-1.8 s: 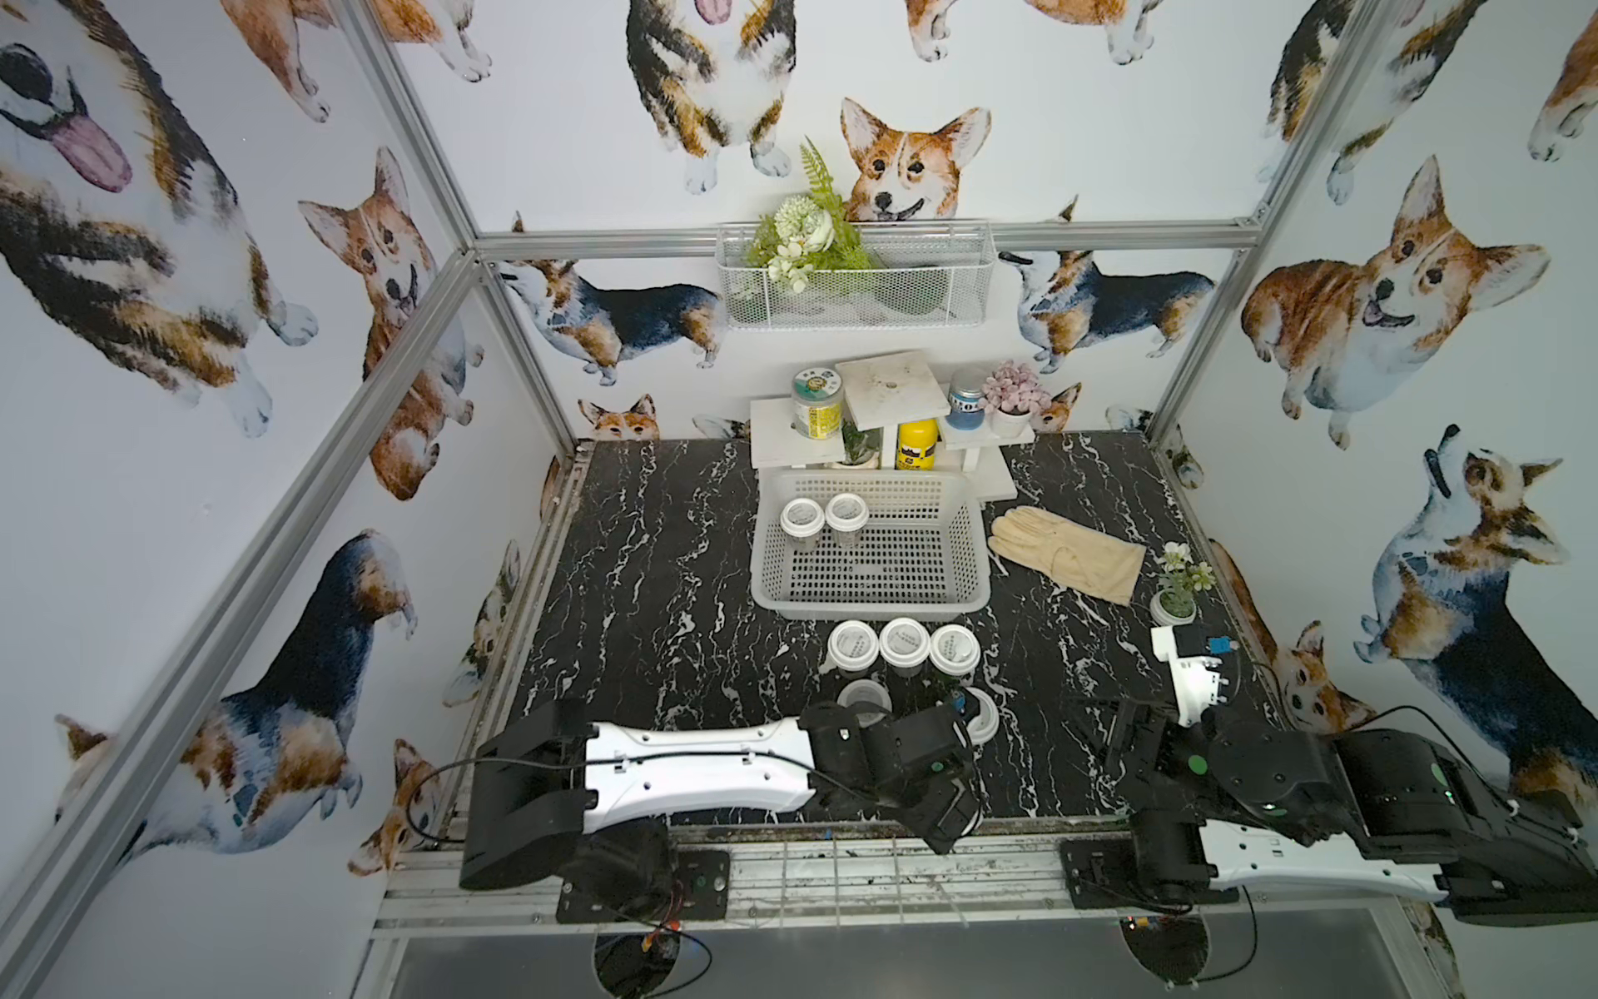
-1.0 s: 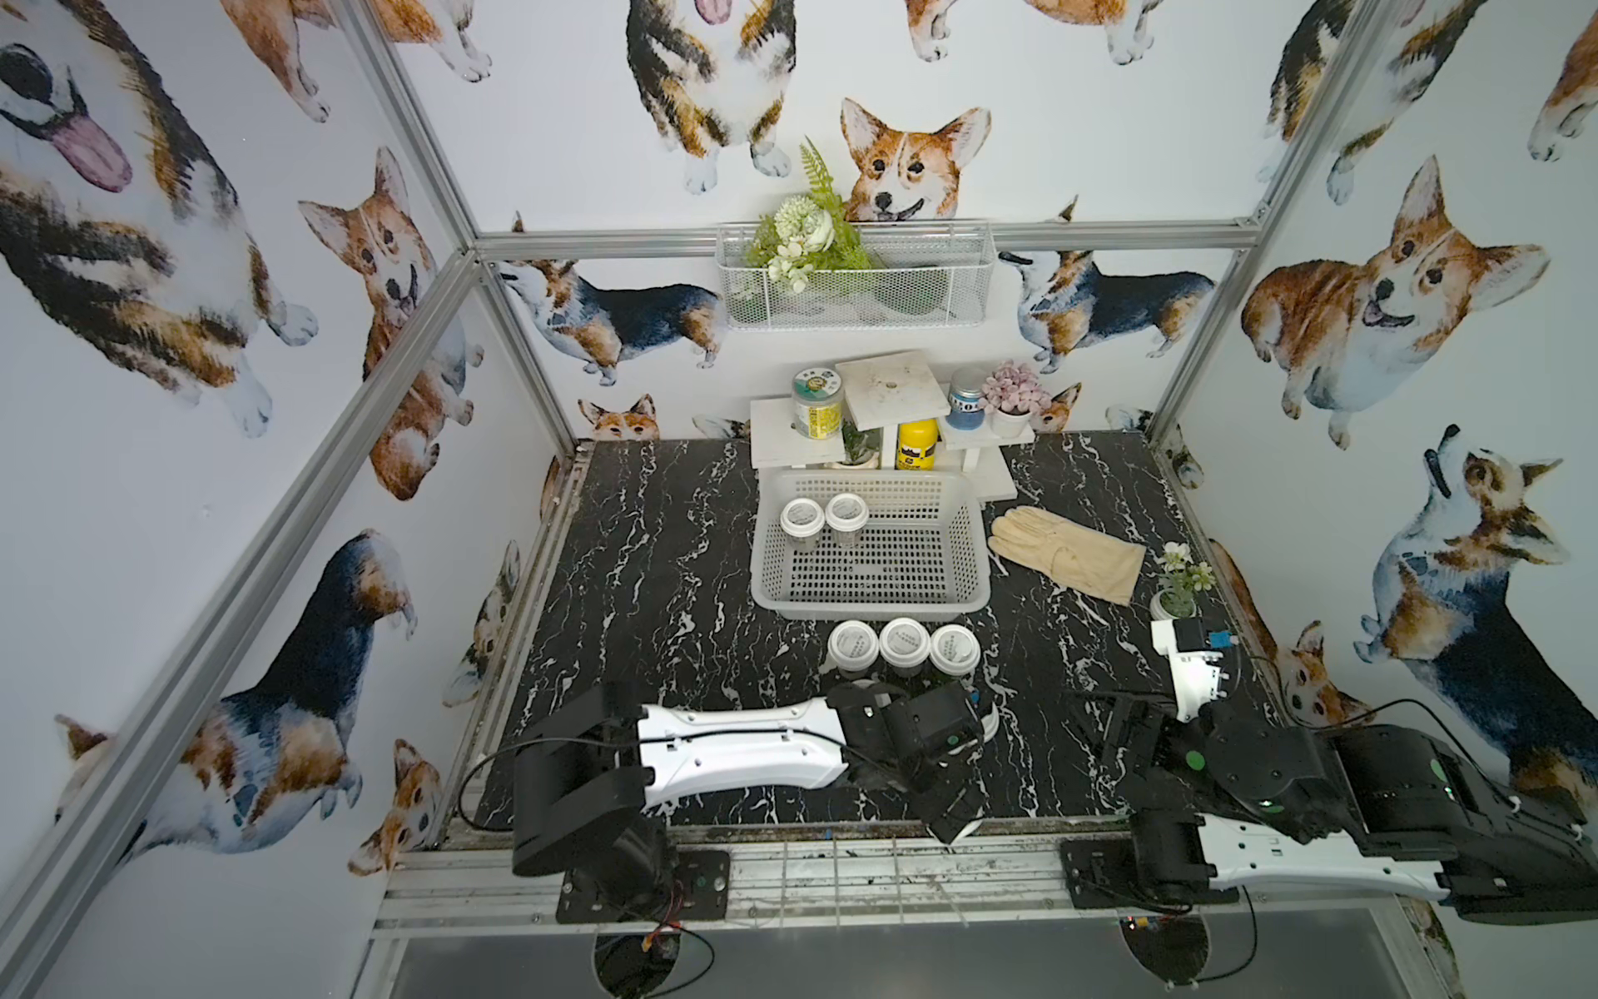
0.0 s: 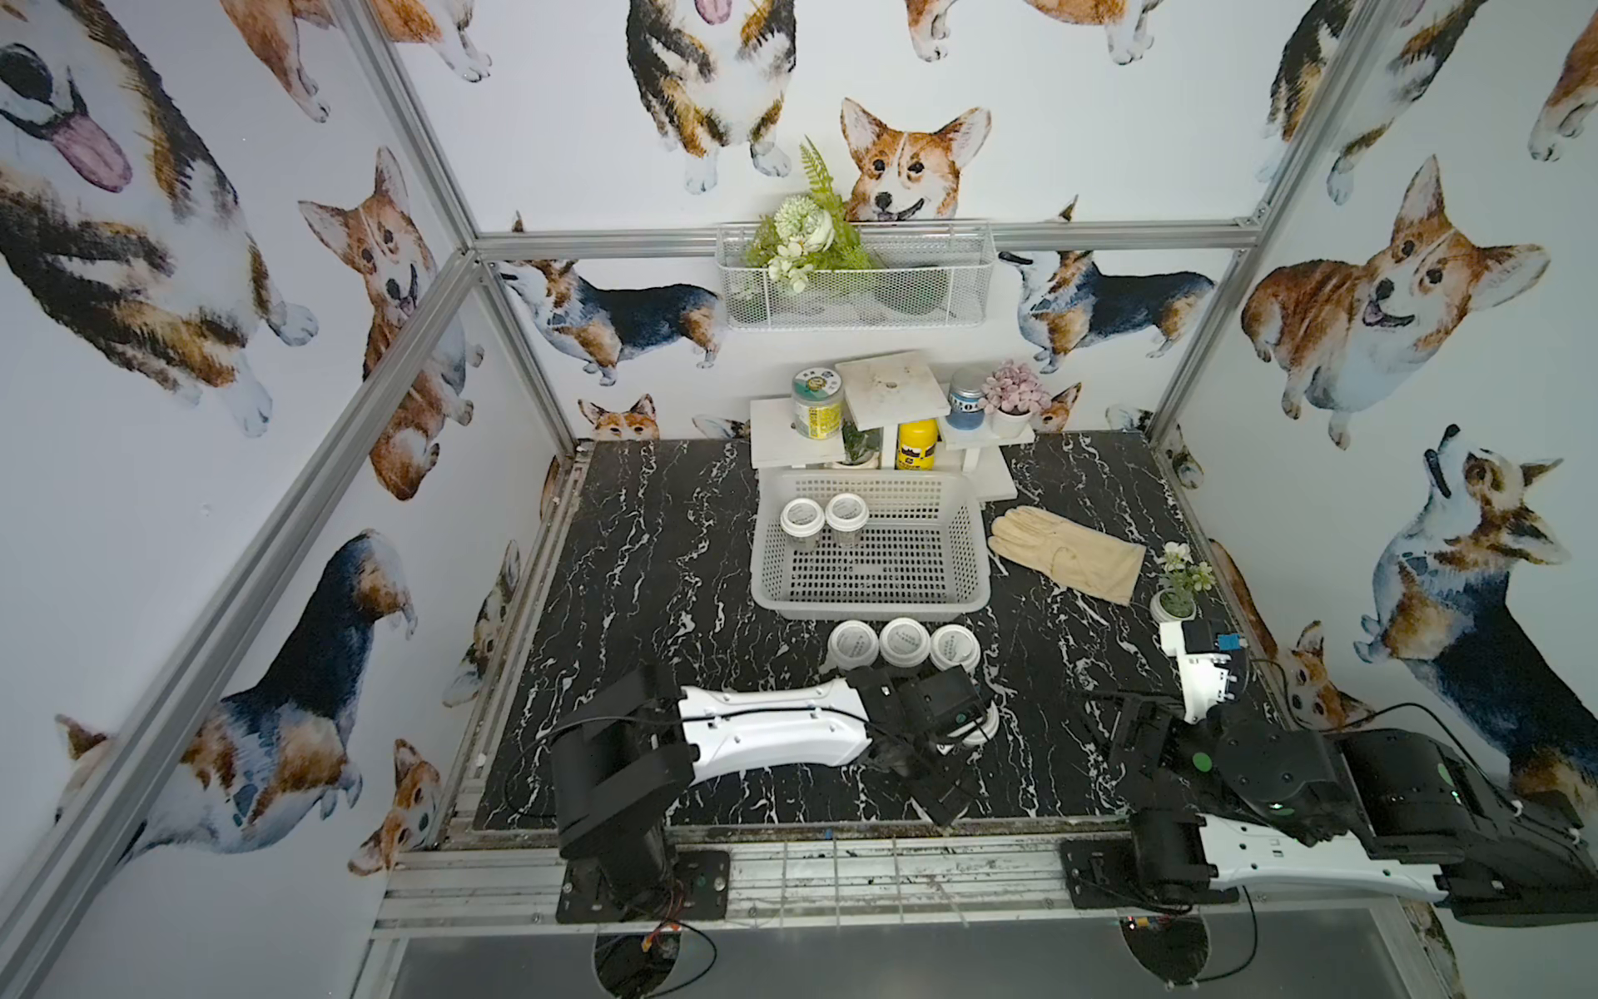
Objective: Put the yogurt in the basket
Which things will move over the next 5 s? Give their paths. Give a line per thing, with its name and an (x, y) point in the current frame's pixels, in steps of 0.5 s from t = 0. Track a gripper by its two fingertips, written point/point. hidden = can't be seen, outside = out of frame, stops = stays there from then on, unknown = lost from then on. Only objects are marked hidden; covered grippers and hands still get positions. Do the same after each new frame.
robot's left gripper: (913, 752)/(963, 805) (912, 752)/(960, 804) (921, 757)/(954, 792) (927, 753)/(951, 778) (902, 711)/(937, 743) (809, 665)/(851, 686) (777, 685)/(820, 697) (772, 689)/(813, 696) (783, 694)/(823, 701) stops
robot's right gripper: (1062, 698)/(1110, 698) (1057, 699)/(1107, 698) (1049, 702)/(1102, 698) (1033, 707)/(1087, 700) (979, 722)/(1039, 703) (902, 739)/(957, 703) (879, 729)/(926, 698) (901, 714)/(952, 687) (962, 719)/(1016, 703) (949, 720)/(1001, 703) (952, 719)/(998, 703)

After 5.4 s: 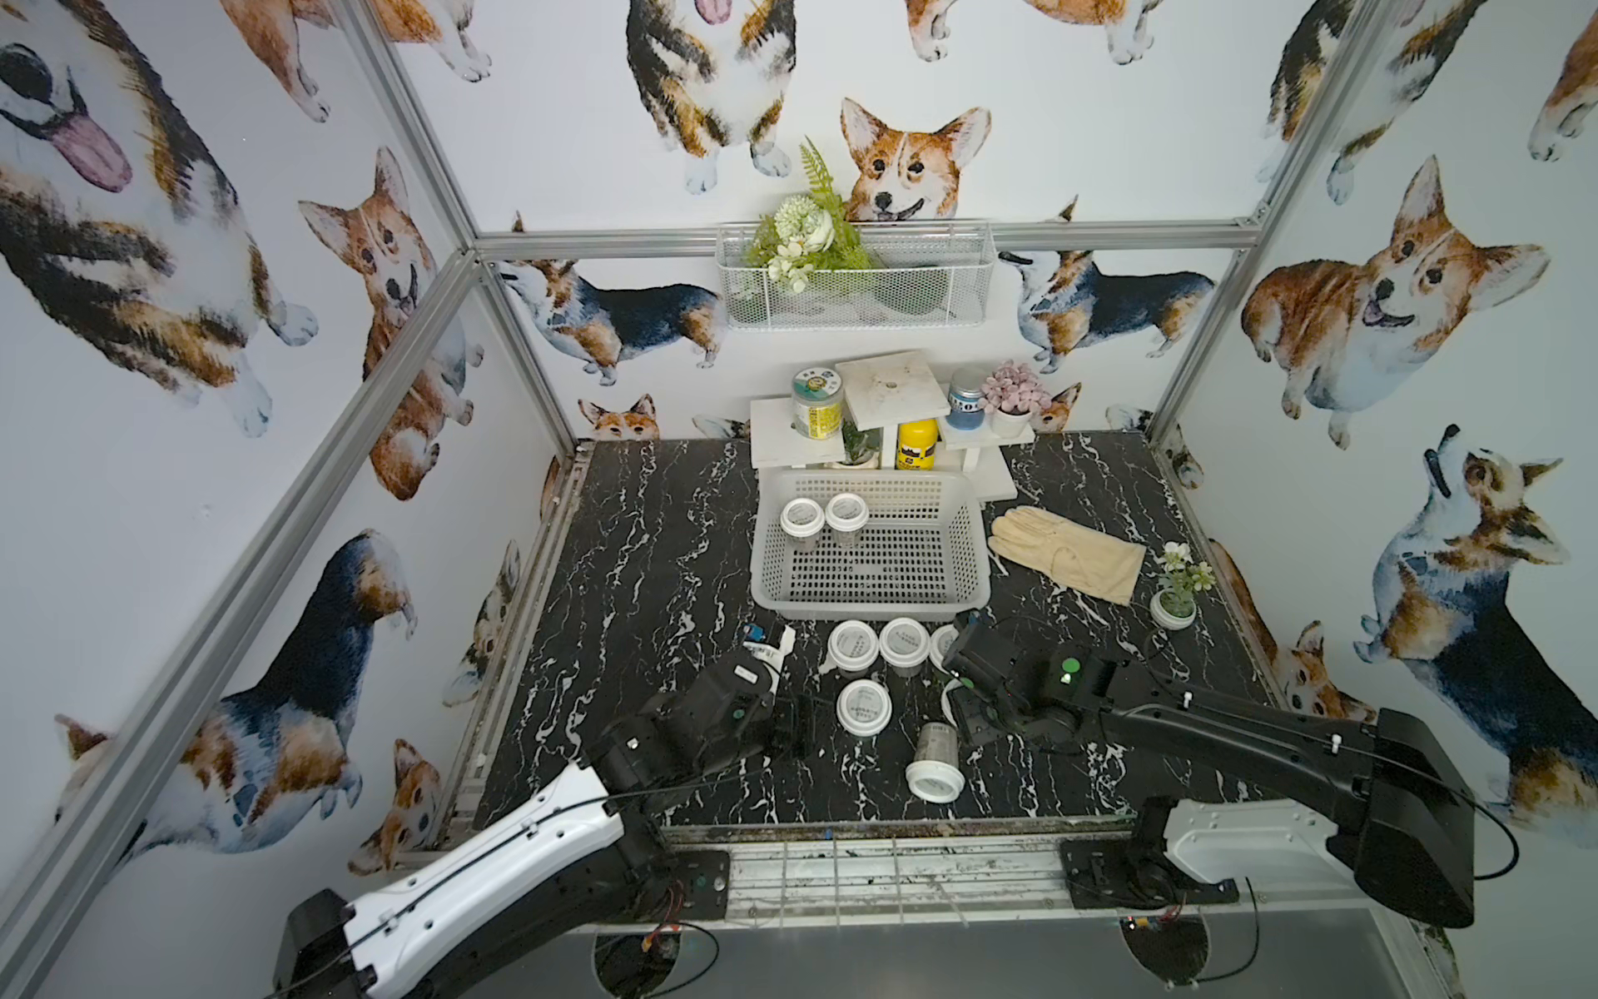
white yogurt cup: (969, 709) (974, 699) (960, 651) (945, 603) (931, 554) (913, 525) (900, 521) (894, 522) (894, 521) (894, 520) hidden
robot's right gripper: (955, 713)/(992, 700) (962, 705)/(998, 694) (958, 685)/(993, 675) (930, 623)/(964, 614) (922, 550)/(955, 542) (897, 516)/(928, 509) (891, 514)/(920, 507) stops

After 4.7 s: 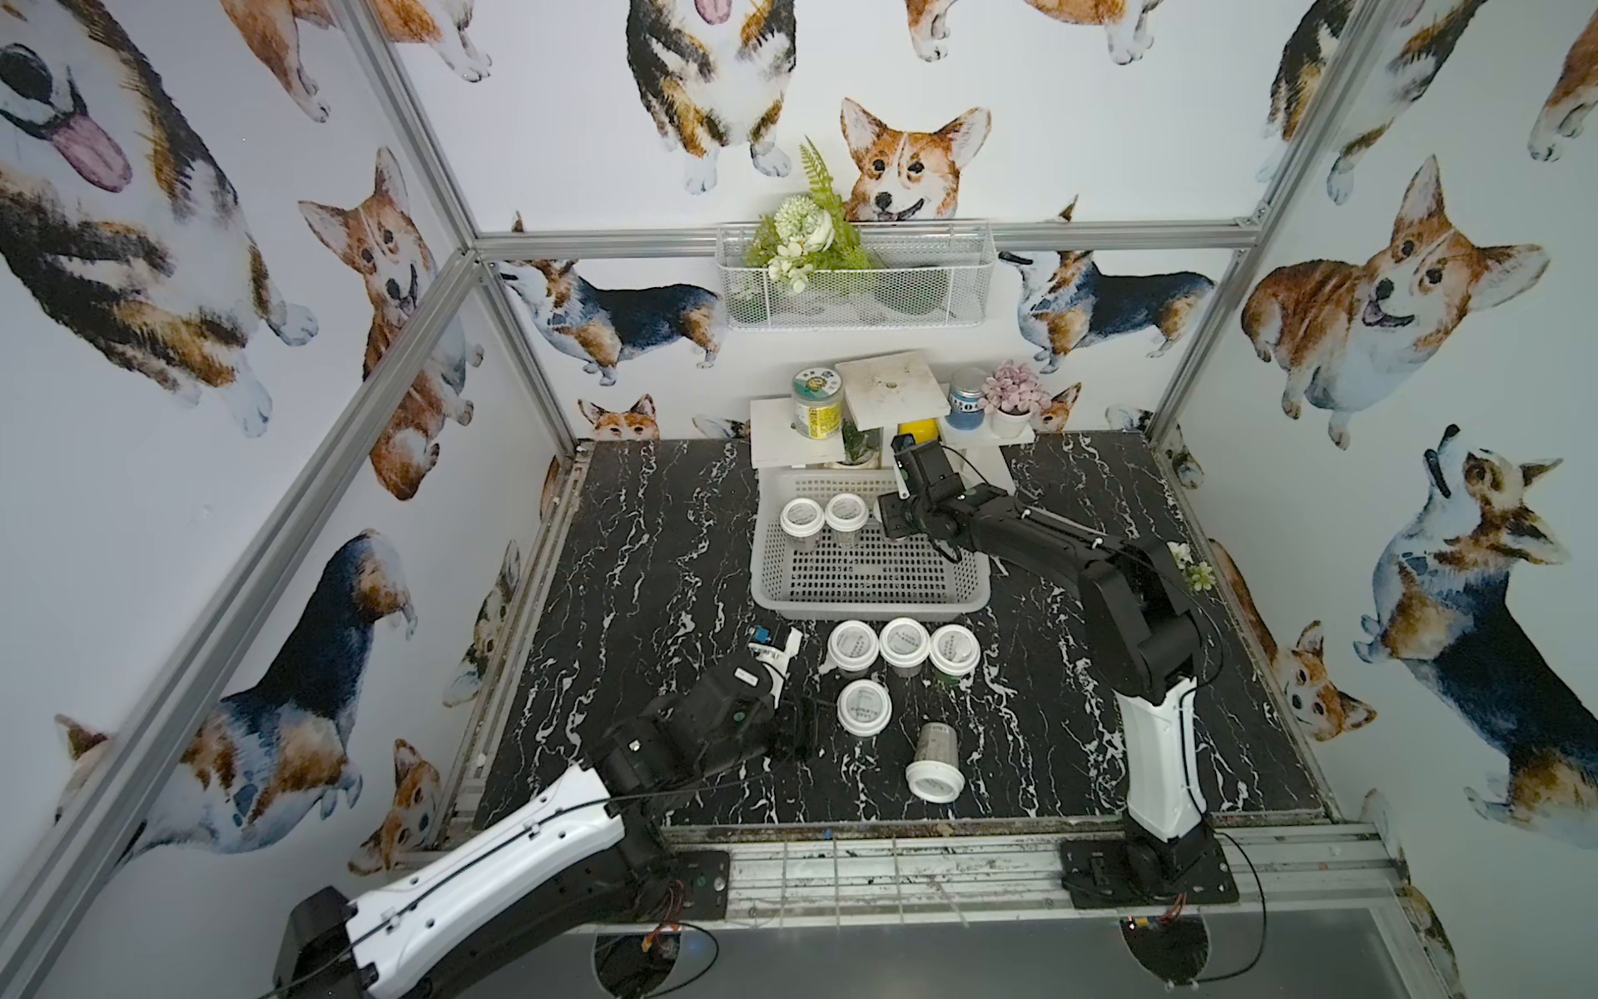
robot's left gripper: (797, 701)/(835, 710) (797, 701)/(835, 710) (797, 701)/(835, 710) (797, 701)/(835, 710) (797, 701)/(835, 710) (797, 701)/(836, 711) (798, 697)/(836, 707) (821, 707)/(858, 720) (847, 700)/(891, 718) (805, 694)/(846, 707) (807, 690)/(848, 704)
robot's right gripper: (882, 512)/(913, 505) (881, 521)/(915, 512) (883, 518)/(916, 510) (880, 518)/(914, 510) (879, 519)/(913, 511) (876, 523)/(916, 513) (881, 500)/(932, 488) (929, 627)/(977, 607) (947, 722)/(992, 702) (937, 771)/(990, 743) (940, 774)/(995, 742)

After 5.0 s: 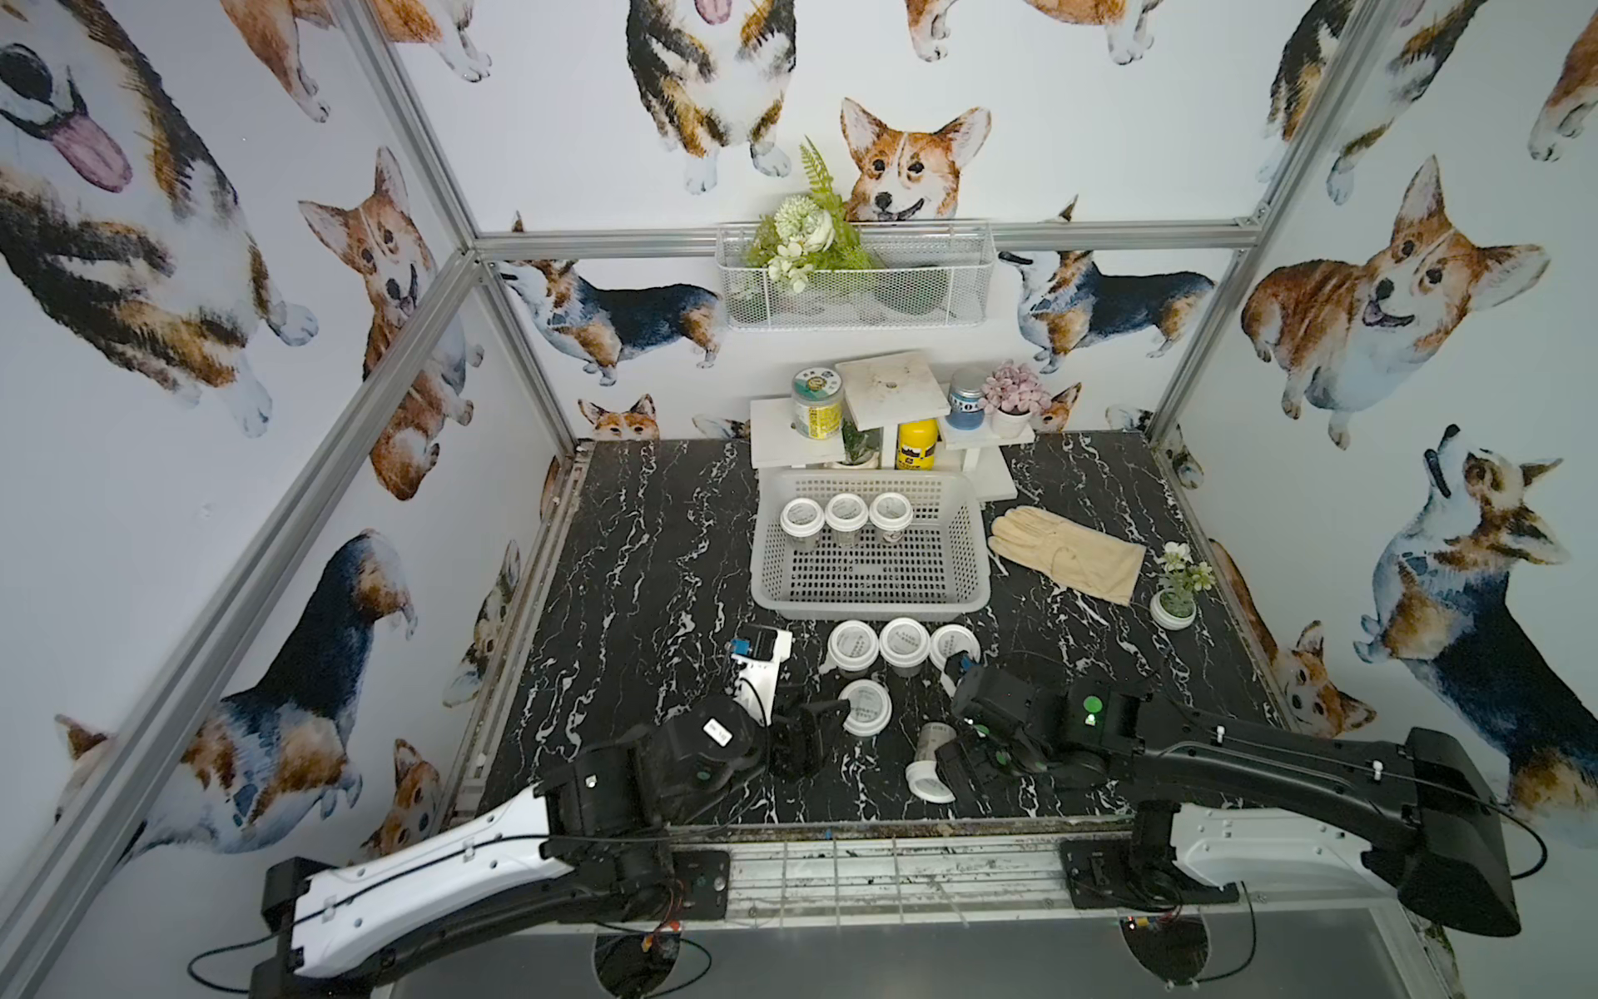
white yogurt cup: (936, 762) (936, 762) (935, 761) (929, 756) (926, 750) (926, 745) (926, 743) (921, 729) (945, 702) (1006, 703) (1069, 694)
robot's left gripper: (807, 690)/(848, 704) (800, 686)/(842, 699) (797, 680)/(839, 693) (790, 683)/(831, 695) (784, 685)/(825, 697) (785, 686)/(825, 697) (784, 686)/(824, 697) (786, 687)/(827, 699) (824, 663)/(868, 683) (854, 652)/(898, 681) (873, 673)/(916, 704)
robot's right gripper: (940, 774)/(995, 742) (936, 779)/(990, 745) (928, 785)/(981, 749) (908, 770)/(961, 734) (905, 757)/(956, 722) (903, 752)/(952, 720) (911, 748)/(948, 724) (911, 730)/(947, 709) (927, 672)/(963, 661) (934, 652)/(969, 648) (976, 619)/(1030, 620)

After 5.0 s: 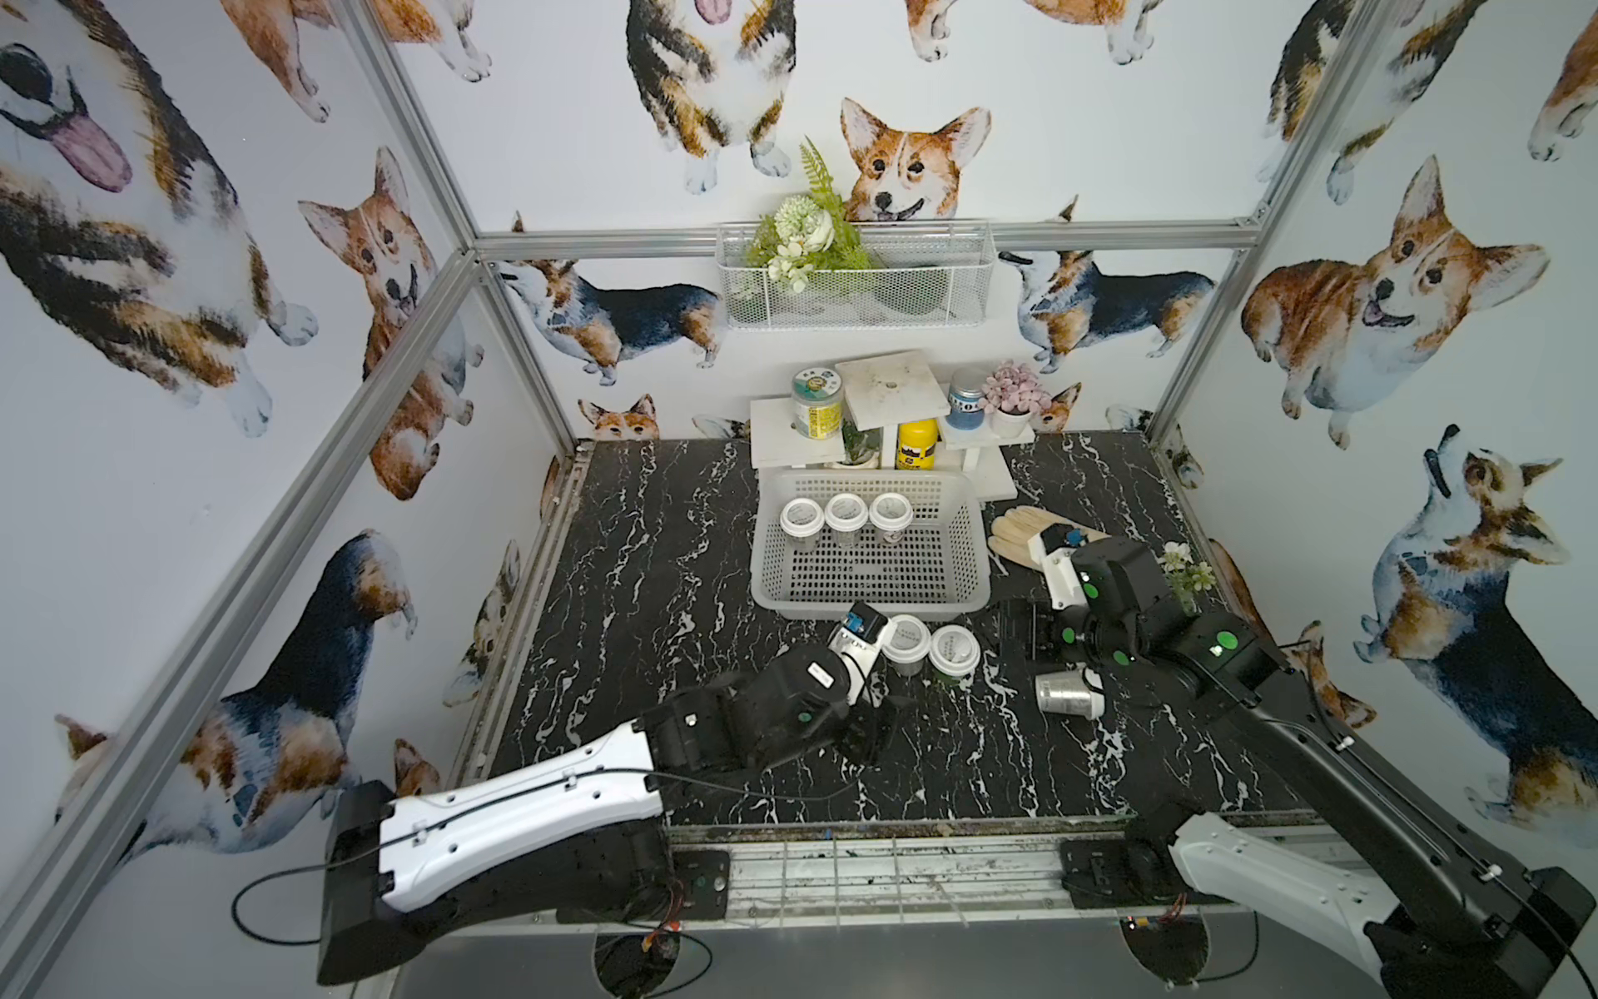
white yogurt cup: (1069, 694) (1031, 627) (984, 599) (986, 599) (988, 599) (991, 596) (992, 592) (983, 592) (974, 592) (964, 620) (953, 689)
robot's left gripper: (873, 673)/(916, 704) (974, 643)/(1021, 679) (912, 605)/(956, 628) (900, 604)/(943, 624) (899, 603)/(943, 624) (902, 604)/(944, 625) (902, 606)/(945, 626) (895, 583)/(938, 601) (877, 498)/(912, 508) (912, 546)/(932, 553) (868, 574)/(896, 584)
robot's right gripper: (976, 619)/(1030, 620) (1060, 525)/(1116, 545) (1029, 581)/(1078, 597) (1000, 605)/(1043, 622) (984, 610)/(1019, 626) (977, 597)/(1011, 613) (974, 592)/(1001, 605) (994, 589)/(1020, 598) (992, 586)/(1016, 590) (951, 627)/(958, 621) (936, 618)/(949, 615)

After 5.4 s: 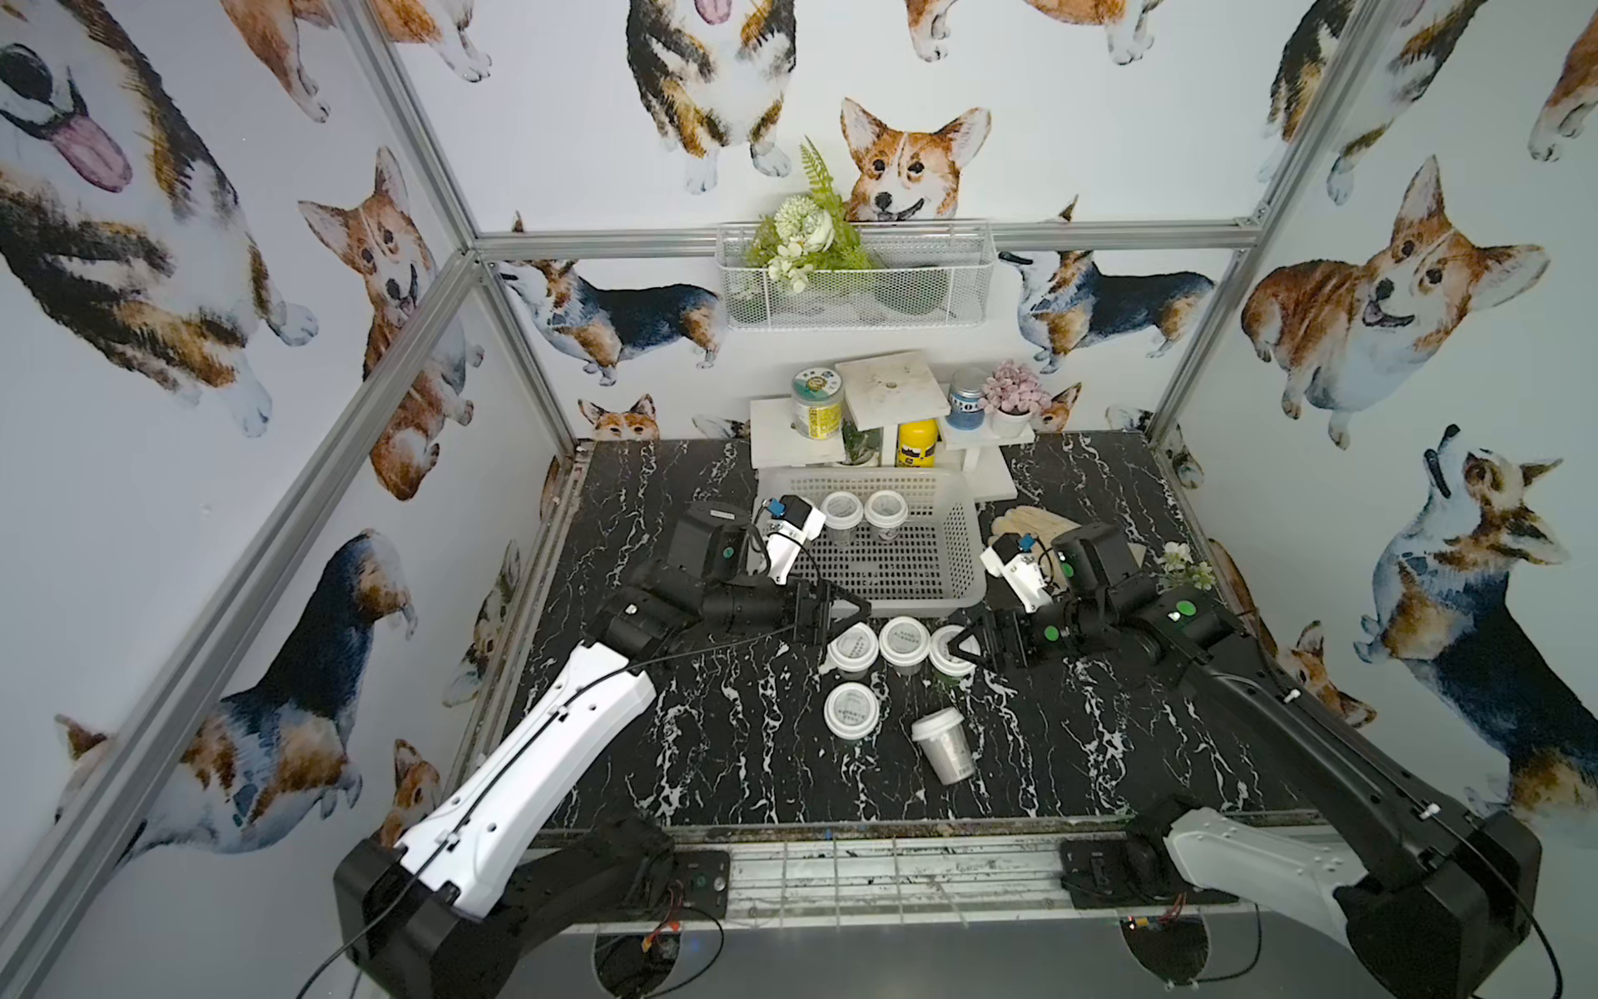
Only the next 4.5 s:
white yogurt cup: (944, 744) (946, 739) (947, 734) (946, 727) (926, 712) (916, 707) (915, 703) (917, 697) stops
robot's right gripper: (951, 647)/(985, 640) (948, 749)/(988, 734) (951, 754)/(991, 742) (946, 757)/(982, 746) (942, 750)/(964, 743) (922, 735)/(973, 715) (903, 729)/(954, 703) (898, 701)/(947, 675) (899, 706)/(937, 684) (910, 694)/(948, 675)

